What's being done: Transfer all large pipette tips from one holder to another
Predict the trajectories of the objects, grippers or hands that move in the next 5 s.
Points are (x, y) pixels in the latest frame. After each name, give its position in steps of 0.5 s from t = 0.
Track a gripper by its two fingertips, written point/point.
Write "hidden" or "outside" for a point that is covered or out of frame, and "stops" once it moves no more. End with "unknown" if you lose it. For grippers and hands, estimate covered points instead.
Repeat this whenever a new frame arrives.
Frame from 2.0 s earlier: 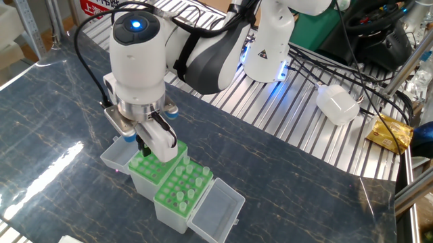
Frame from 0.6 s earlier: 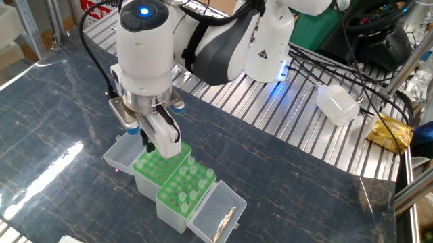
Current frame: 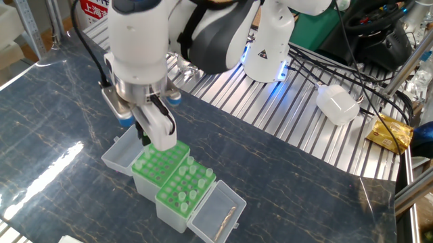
clear pipette tip: (148, 155) (148, 149) (148, 147) (149, 145) (151, 145) (155, 145) (161, 146) (166, 151) (169, 158) (170, 165) (170, 167)
gripper: (146, 142)/(147, 144) (145, 135)/(146, 136) (149, 130)/(150, 132) (151, 127)/(151, 129) (150, 124)/(151, 127) (153, 122)/(153, 124) (159, 121)/(160, 123) (167, 124)/(167, 127) (170, 133)/(170, 136) (171, 139)/(171, 142) (171, 141)/(171, 143)

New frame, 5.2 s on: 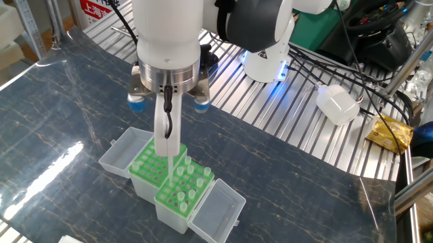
clear pipette tip: (170, 167) (170, 169) (170, 172) (171, 174) (171, 178) (172, 181) (172, 184) (172, 190) stops
gripper: (172, 142)/(171, 144) (172, 143)/(172, 146) (172, 145)/(172, 147) (173, 147)/(173, 149) (174, 148)/(174, 151) (175, 154)/(175, 156) (175, 154)/(175, 156) (175, 154)/(175, 156) (176, 140)/(174, 173) (165, 140)/(170, 173) (157, 140)/(169, 172)

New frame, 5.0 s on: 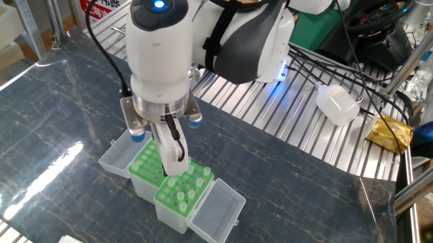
gripper: (158, 140)/(169, 172) (155, 141)/(168, 172) (156, 141)/(167, 173) (155, 140)/(164, 172) (147, 141)/(157, 173) (134, 143)/(145, 174) (131, 145)/(143, 175) (126, 149)/(138, 178) (127, 152)/(140, 180) (131, 152)/(144, 178) (131, 153)/(145, 179)

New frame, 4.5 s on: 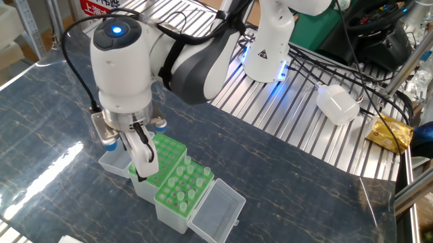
clear pipette tip: hidden hidden hidden hidden hidden hidden (139, 173) (139, 172) (138, 170) (137, 167) (136, 162)
gripper: (130, 152)/(143, 178) (131, 153)/(145, 179) (131, 153)/(145, 179) (131, 153)/(145, 179) (131, 153)/(145, 179) (138, 163)/(139, 165) (140, 159)/(141, 162) (139, 157)/(140, 160) (137, 152)/(138, 154) (134, 144)/(135, 147) (133, 138)/(134, 141)

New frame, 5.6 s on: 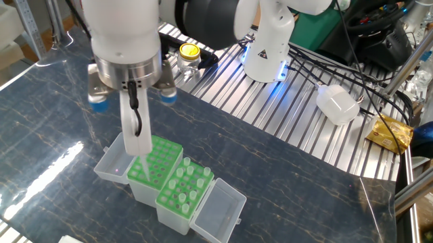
clear pipette tip: (144, 165) (150, 169) (156, 175) (159, 182) (160, 185) (161, 187) (161, 189) (162, 191) (162, 193) (163, 196) (163, 198)
gripper: (141, 140)/(141, 143) (146, 143)/(146, 146) (155, 152)/(155, 155) (159, 157)/(159, 160) (160, 160)/(160, 163) (161, 161)/(161, 164) (163, 164)/(163, 166) (166, 168)/(166, 171) (167, 172)/(167, 175) stops

